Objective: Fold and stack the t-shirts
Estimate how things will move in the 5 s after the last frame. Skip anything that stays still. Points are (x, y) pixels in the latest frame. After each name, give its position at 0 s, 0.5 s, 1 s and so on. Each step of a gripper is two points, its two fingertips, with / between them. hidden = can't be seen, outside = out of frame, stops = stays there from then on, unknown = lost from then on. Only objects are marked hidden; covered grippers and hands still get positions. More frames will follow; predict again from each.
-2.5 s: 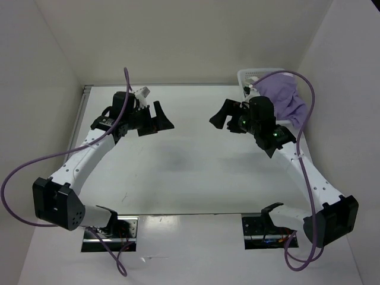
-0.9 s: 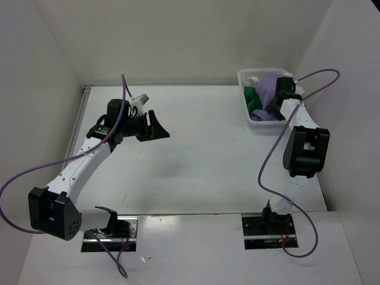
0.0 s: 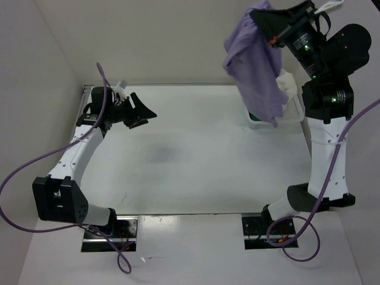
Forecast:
purple t-shirt: (256, 65) (177, 132) (167, 158) (169, 162) (170, 149) (177, 136) (179, 137) (179, 137) (179, 137) (188, 134) (188, 134)
robot's left gripper: (149, 121)/(157, 115) (131, 122)/(138, 113) (126, 131)/(135, 122) (136, 163)/(150, 154) (150, 142)/(150, 142) (145, 106)/(146, 105) (125, 125)/(136, 114) (109, 151)/(114, 142) (112, 143)/(113, 143) (114, 146)/(114, 146) (119, 148)/(119, 148)
robot's right gripper: (253, 11)/(253, 11) (210, 54)/(210, 54) (215, 109)/(224, 115) (186, 152)/(199, 154) (188, 149)/(188, 149) (207, 144)/(207, 144) (220, 160)/(221, 161) (204, 163)/(211, 165) (206, 165)/(212, 167) (238, 144)/(246, 150) (206, 161)/(208, 162)

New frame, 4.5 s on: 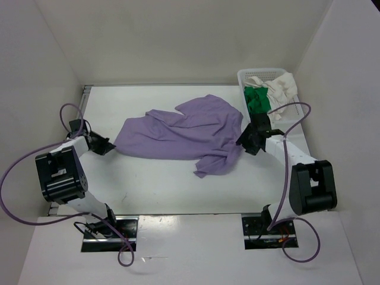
purple t-shirt: (188, 134) (188, 134) (188, 134) (188, 134) (188, 134) (188, 134) (188, 133) (188, 133) (188, 118) (193, 91) (185, 117)
robot's left gripper: (114, 146)/(114, 146) (119, 148)/(119, 148) (125, 148)/(125, 148) (127, 148)/(127, 148) (127, 148)/(127, 148) (127, 147)/(127, 147) (126, 147)/(126, 147) (127, 148)/(127, 148) (114, 94)/(114, 94) (63, 36)/(63, 36) (85, 65)/(85, 65)
robot's right gripper: (238, 144)/(246, 150) (206, 161)/(208, 162) (190, 170)/(197, 173) (192, 168)/(198, 171) (195, 174)/(200, 178) (197, 168)/(202, 172) (196, 168)/(204, 173) (200, 171)/(200, 171) (250, 92)/(250, 92) (294, 22)/(294, 22) (245, 30)/(245, 30)

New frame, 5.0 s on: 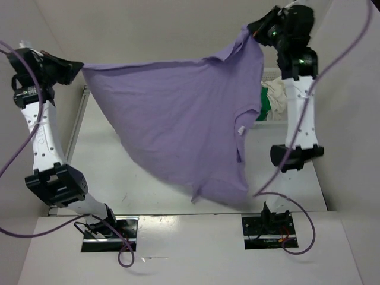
purple t-shirt: (185, 118) (168, 78) (177, 82) (173, 126) (173, 125) (172, 120) (171, 119) (171, 119) (171, 119) (171, 120) (175, 136)
robot's left gripper: (82, 62)/(82, 62) (81, 48)/(81, 48) (81, 72)/(81, 72) (107, 157)/(107, 157) (104, 147)/(104, 147) (102, 134)/(102, 134) (101, 133)/(102, 131) (98, 145)/(100, 140) (105, 154)/(106, 152) (104, 153)/(104, 153) (102, 170)/(102, 170)
robot's right gripper: (249, 24)/(249, 24) (245, 24)/(245, 24) (250, 70)/(250, 70) (237, 158)/(237, 158) (230, 146)/(230, 146) (225, 112)/(225, 112) (221, 103)/(221, 103) (228, 124)/(228, 124) (233, 138)/(239, 142) (232, 141)/(232, 141) (241, 162)/(241, 162)

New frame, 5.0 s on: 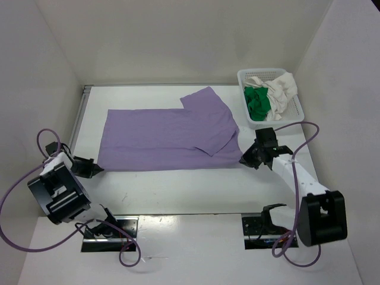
purple t-shirt: (175, 136) (175, 136) (175, 136) (175, 136) (175, 136) (175, 136) (175, 136) (179, 148) (180, 153) stops
robot's left gripper: (103, 169)/(103, 169) (110, 152)/(110, 151) (144, 147)/(144, 147) (143, 153)/(143, 153) (141, 155)/(141, 155) (142, 153)/(142, 153) (147, 156)/(147, 156) (147, 175)/(147, 175) (135, 137)/(139, 133) (115, 124)/(120, 120) (111, 121)/(116, 117)
robot's right gripper: (240, 161)/(241, 161) (228, 146)/(228, 146) (213, 153)/(216, 154) (212, 150)/(214, 151) (195, 120)/(199, 122) (205, 140)/(205, 140) (203, 148)/(203, 148) (208, 164)/(208, 164) (201, 146)/(202, 147) (196, 138)/(197, 138) (196, 142)/(197, 142)

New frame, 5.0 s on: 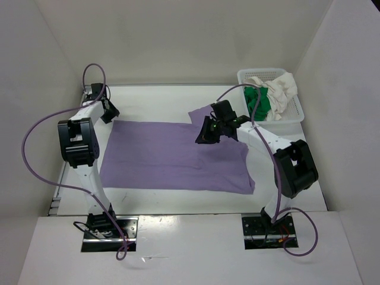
purple t-shirt: (180, 154) (180, 154) (180, 154) (180, 154) (180, 154) (180, 154) (179, 154) (178, 162) (177, 166) stops
robot's left gripper: (111, 121)/(116, 116) (114, 121)/(115, 121) (111, 121)/(111, 121) (112, 121)/(112, 121) (113, 121)/(113, 121) (114, 122)/(114, 122) (114, 125)/(114, 125) (106, 134)/(106, 134) (104, 150)/(106, 146) (125, 140)/(130, 135) (131, 147)/(135, 143)
robot's right gripper: (196, 142)/(197, 142) (196, 142)/(198, 142) (206, 107)/(211, 109) (218, 97)/(225, 99) (216, 102)/(222, 103) (220, 101)/(220, 101) (231, 111)/(231, 111) (238, 145)/(238, 145) (241, 165)/(242, 166) (223, 153)/(223, 153) (212, 147)/(217, 148)

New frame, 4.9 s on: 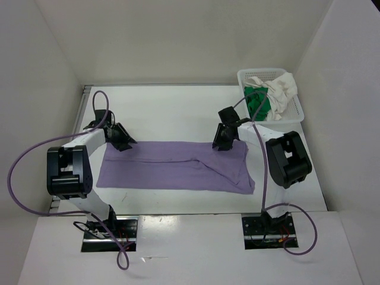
purple t-shirt: (176, 167) (176, 167) (176, 167) (176, 167) (176, 167) (172, 162) (157, 146) (154, 140) (154, 140) (155, 139) (155, 137)
robot's left gripper: (131, 147)/(136, 142) (131, 149)/(135, 145) (132, 147)/(135, 143) (132, 147)/(136, 143) (133, 146)/(136, 142) (145, 145)/(149, 142) (128, 156)/(131, 152) (125, 151)/(126, 151) (123, 155)/(123, 155) (128, 161)/(128, 161) (133, 153)/(136, 150)
robot's right gripper: (213, 147)/(218, 149) (205, 151)/(210, 153) (209, 153)/(211, 154) (210, 161)/(210, 161) (194, 176)/(200, 177) (216, 158)/(216, 158) (194, 129)/(194, 129) (179, 94)/(182, 95) (210, 101)/(210, 101) (207, 127)/(207, 127) (197, 103)/(197, 103)

